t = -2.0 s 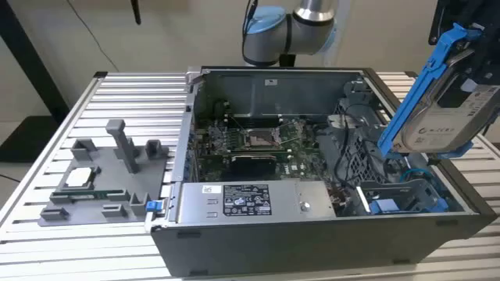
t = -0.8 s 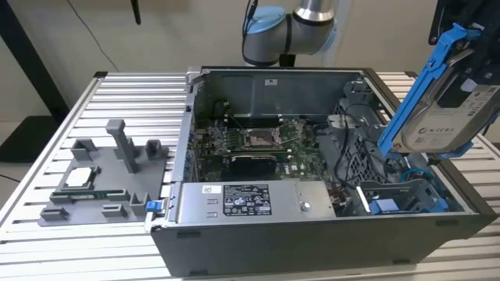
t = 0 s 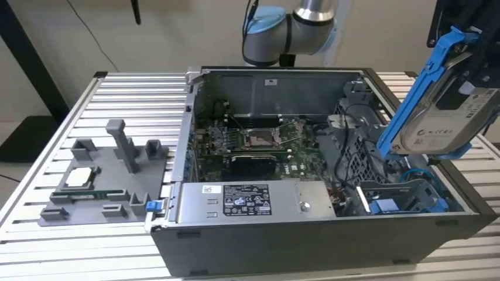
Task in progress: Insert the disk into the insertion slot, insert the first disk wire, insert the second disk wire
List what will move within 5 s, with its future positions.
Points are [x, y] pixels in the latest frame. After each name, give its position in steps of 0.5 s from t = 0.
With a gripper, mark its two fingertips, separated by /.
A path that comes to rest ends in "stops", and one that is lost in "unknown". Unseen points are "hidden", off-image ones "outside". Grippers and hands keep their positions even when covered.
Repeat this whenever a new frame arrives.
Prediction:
hard disk in blue caddy: [455, 99] [453, 103] [451, 107] [449, 110] [448, 113] [446, 116] [445, 119] [443, 122] [441, 125] [440, 128] [438, 132]
gripper: [425, 88]/[453, 114] [423, 93]/[451, 119] [422, 95]/[449, 122] [421, 98]/[448, 124] [421, 100]/[447, 126] [420, 102]/[445, 129] [418, 107]/[443, 134] [416, 112]/[439, 139] [414, 115]/[437, 142] [414, 115]/[436, 143] [411, 119]/[433, 147]

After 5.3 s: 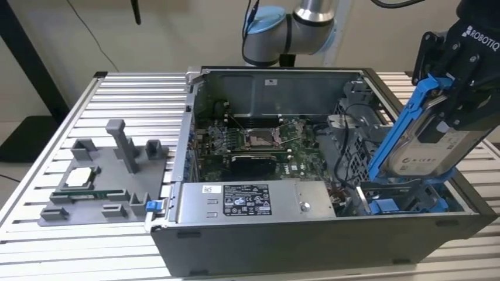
hard disk in blue caddy: [437, 133] [436, 135] [435, 137] [434, 139] [433, 140] [432, 140] [431, 142] [430, 143] [429, 144] stops
gripper: [410, 122]/[432, 149] [409, 124]/[431, 152] [409, 124]/[431, 152] [409, 125]/[430, 152] [408, 126]/[429, 154] [408, 127]/[429, 154] [407, 127]/[428, 155] [406, 129]/[427, 157] stops

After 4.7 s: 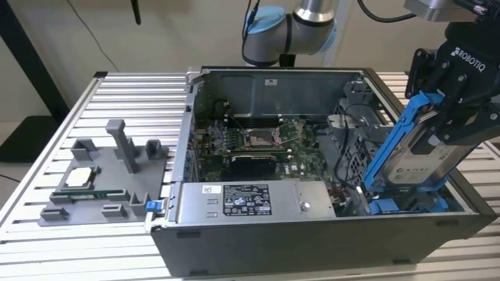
hard disk in blue caddy: [428, 146] [427, 147] [426, 149] [425, 150] [425, 151] [424, 153] [424, 154] [423, 155] [422, 157] [420, 158] [419, 161]
gripper: [405, 132]/[425, 159] [404, 132]/[425, 160] [403, 134]/[423, 162] [402, 136]/[422, 164] [402, 137]/[422, 165] [403, 138]/[423, 166] [403, 139]/[423, 167] [402, 141]/[422, 169] [401, 142]/[421, 170] [400, 144]/[419, 172] [399, 147]/[417, 174]

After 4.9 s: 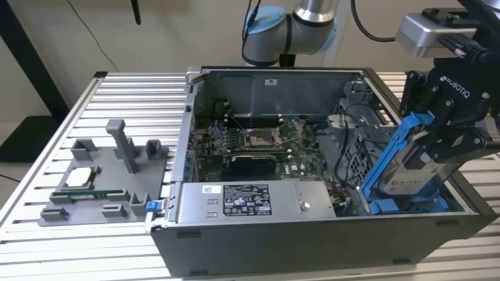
hard disk in blue caddy: [419, 161] [418, 162] [417, 164] [415, 166] [402, 185] [389, 203] [381, 215] stops
gripper: [399, 146]/[418, 174] [398, 147]/[417, 175] [398, 148]/[417, 175] [396, 151]/[414, 178] [397, 143]/[421, 178] [395, 134]/[429, 182] [395, 130]/[428, 178] [398, 127]/[431, 174] [397, 124]/[429, 171] [395, 123]/[426, 168] [393, 124]/[424, 169]

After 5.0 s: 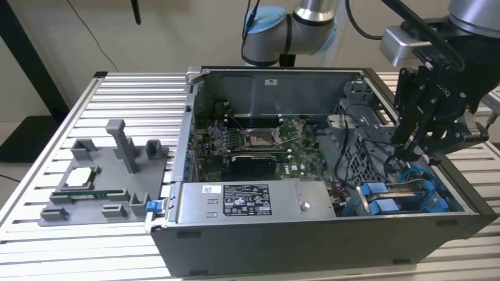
gripper: [393, 124]/[424, 169] [393, 124]/[422, 169] [392, 123]/[420, 168] [396, 142]/[406, 158] [396, 142]/[406, 158] [396, 143]/[406, 159] [398, 147]/[408, 163] [400, 151]/[410, 167] [399, 151]/[410, 167] [399, 153]/[410, 169] [400, 156]/[410, 172]

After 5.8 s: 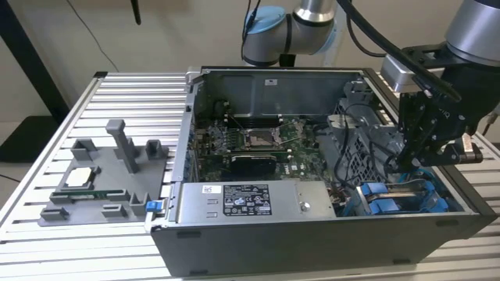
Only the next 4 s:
gripper: [401, 158]/[411, 175] [401, 160]/[411, 176] [402, 163]/[412, 179] [402, 164]/[413, 180] [402, 164]/[412, 180] [402, 165]/[412, 181] [401, 166]/[411, 182] [402, 168]/[413, 185] [406, 170]/[416, 186]

